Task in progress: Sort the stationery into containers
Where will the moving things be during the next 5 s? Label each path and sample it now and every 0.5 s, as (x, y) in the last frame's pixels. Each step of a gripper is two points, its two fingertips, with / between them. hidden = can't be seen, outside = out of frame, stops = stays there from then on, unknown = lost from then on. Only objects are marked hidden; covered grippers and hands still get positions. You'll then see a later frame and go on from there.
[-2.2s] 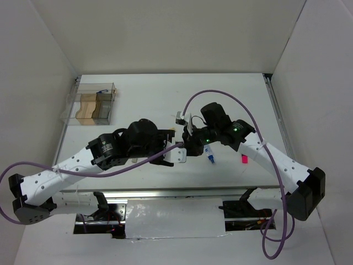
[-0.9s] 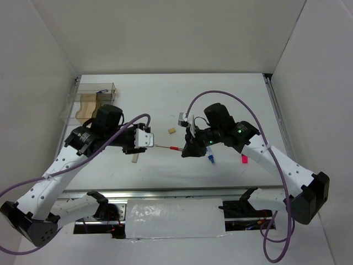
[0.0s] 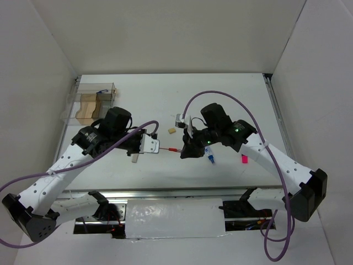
red pen: (167, 149) (168, 153) (168, 154) (168, 154) (168, 155) (168, 155) (168, 156) (169, 156) (169, 156) (170, 155) (172, 148)
robot's left gripper: (153, 147)/(153, 149) (154, 152)/(154, 153) (154, 152)/(154, 154) (155, 152)/(155, 154) (154, 153)/(154, 155) (155, 154)/(155, 156) (155, 155)/(155, 156) (155, 155)/(155, 156) (156, 155)/(155, 157) (156, 154)/(156, 156) (159, 149)/(159, 151)
robot's right gripper: (180, 156)/(180, 155) (181, 161)/(182, 160) (182, 161)/(182, 160) (182, 161)/(182, 160) (182, 163)/(182, 161) (182, 163)/(182, 162) (182, 164)/(183, 163) (183, 164)/(183, 163) (183, 165)/(183, 164) (184, 163)/(184, 161) (186, 154)/(186, 153)

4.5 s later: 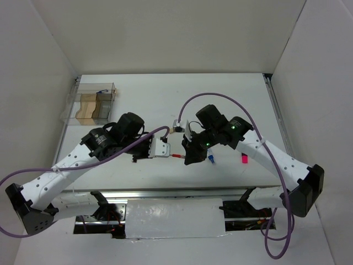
red pen: (170, 155) (172, 149) (176, 142) (174, 142) (173, 144) (173, 146) (172, 146) (169, 144) (165, 144) hidden hidden
robot's left gripper: (156, 154)/(156, 156) (159, 149)/(159, 151) (164, 143)/(164, 145) (160, 144)/(160, 146) (159, 146)/(159, 147) (160, 147)/(160, 149) (158, 135)/(159, 154) (160, 130)/(163, 145) (164, 136)/(166, 147) (166, 142)/(166, 144) (154, 136)/(154, 137)
robot's right gripper: (184, 163)/(184, 161) (186, 154)/(186, 153) (185, 152)/(187, 145) (190, 150)/(192, 144) (188, 152)/(189, 145) (185, 150)/(186, 149) (185, 150)/(185, 149) (180, 148)/(180, 147) (175, 147)/(175, 146) (173, 147)/(173, 146) (174, 148)/(178, 136)

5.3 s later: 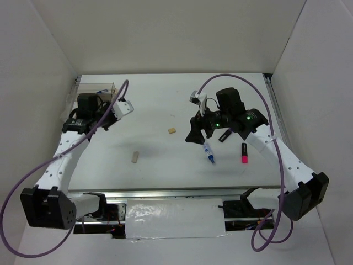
clear bottle with blue cap: (207, 151) (207, 151) (207, 151) (207, 151) (207, 151) (207, 151) (207, 151) (204, 151) (197, 150) (188, 151) (180, 158)
robot's left gripper: (117, 116)/(117, 116) (87, 88)/(87, 89) (89, 76)/(89, 76) (98, 83)/(98, 83) (98, 84)/(98, 86) (97, 82)/(98, 88) (83, 53)/(96, 66) (92, 100)/(107, 109) (105, 114)/(117, 126) (142, 135)/(142, 153) (169, 152)/(164, 165)
robot's right gripper: (186, 139)/(192, 129) (187, 139)/(193, 130) (187, 139)/(192, 131) (188, 140)/(193, 133) (187, 141)/(192, 135) (187, 141)/(192, 135) (195, 143)/(203, 138) (202, 149)/(212, 146) (205, 153)/(210, 151) (185, 151)/(187, 150) (178, 162)/(178, 161)

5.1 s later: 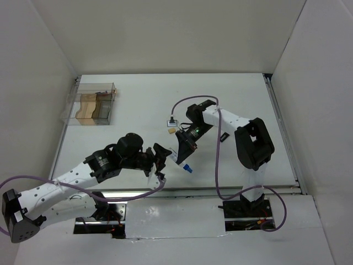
clear bottle with blue cap: (179, 160) (177, 165) (177, 168) (173, 169) (158, 152) (93, 106) (64, 92) (68, 106) (69, 107) (71, 109) hidden
robot's left gripper: (171, 152)/(166, 165) (172, 154)/(168, 163) (172, 158)/(168, 165) (170, 160)/(166, 167) (152, 155)/(152, 163) (85, 98)/(91, 100) (59, 94)/(65, 95) (62, 108)/(68, 108) (62, 108)/(70, 107) (64, 98)/(73, 99) (91, 83)/(104, 90)
robot's right gripper: (177, 163)/(177, 162) (175, 167)/(175, 166) (175, 170)/(175, 169) (175, 171)/(175, 169) (191, 145)/(192, 144) (208, 134)/(212, 133) (208, 137)/(211, 136) (208, 136)/(211, 136) (208, 136)/(213, 136) (223, 128)/(233, 129) (227, 130)/(237, 133)

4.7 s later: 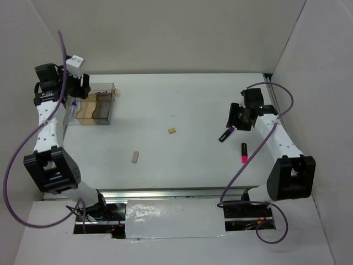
purple-capped black highlighter: (226, 135) (226, 135) (226, 135) (226, 135) (226, 135) (226, 135) (221, 135) (196, 127) (179, 129) (176, 128) (168, 125)
robot's left gripper: (76, 83)/(89, 88) (99, 87)/(112, 94) (99, 88)/(112, 95) (108, 90)/(121, 98) (114, 93)/(127, 102) (114, 93)/(126, 102) (119, 99)/(131, 107) (157, 125)/(166, 131) (164, 126)/(173, 128) (171, 131)/(178, 132) (173, 130)/(174, 130)
robot's right gripper: (227, 126)/(237, 128) (226, 131)/(235, 134) (224, 127)/(232, 130) (225, 128)/(232, 131) (225, 126)/(232, 128) (225, 129)/(233, 131) (223, 132)/(227, 133) (192, 118)/(197, 118) (177, 119)/(181, 120) (173, 119)/(178, 119) (168, 117)/(180, 118)

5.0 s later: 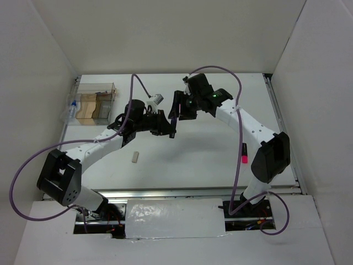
purple-capped black highlighter: (173, 126) (114, 108) (79, 102) (86, 105) (92, 110) hidden hidden (92, 110) stops
pink-capped black highlighter: (244, 153) (244, 153) (244, 153) (244, 153) (244, 153) (237, 147) (228, 138) (194, 142) (181, 155) (177, 160) (167, 153)
robot's left gripper: (174, 130)/(175, 130) (91, 99)/(93, 99) (81, 108)/(82, 108) (82, 108)/(88, 108) (78, 96)/(88, 97) (81, 85)/(92, 86) (97, 96)/(107, 100) (156, 139)/(155, 154) (171, 152)/(166, 163) (175, 153)/(172, 160) (171, 158)/(170, 160)
robot's right gripper: (169, 117)/(179, 118) (203, 110)/(214, 112) (227, 127)/(238, 128) (240, 141)/(251, 142) (243, 156)/(251, 157) (245, 159)/(251, 160) (239, 155)/(243, 155) (193, 152)/(196, 151) (184, 164)/(186, 163) (180, 167)/(181, 166) (181, 162)/(182, 161)

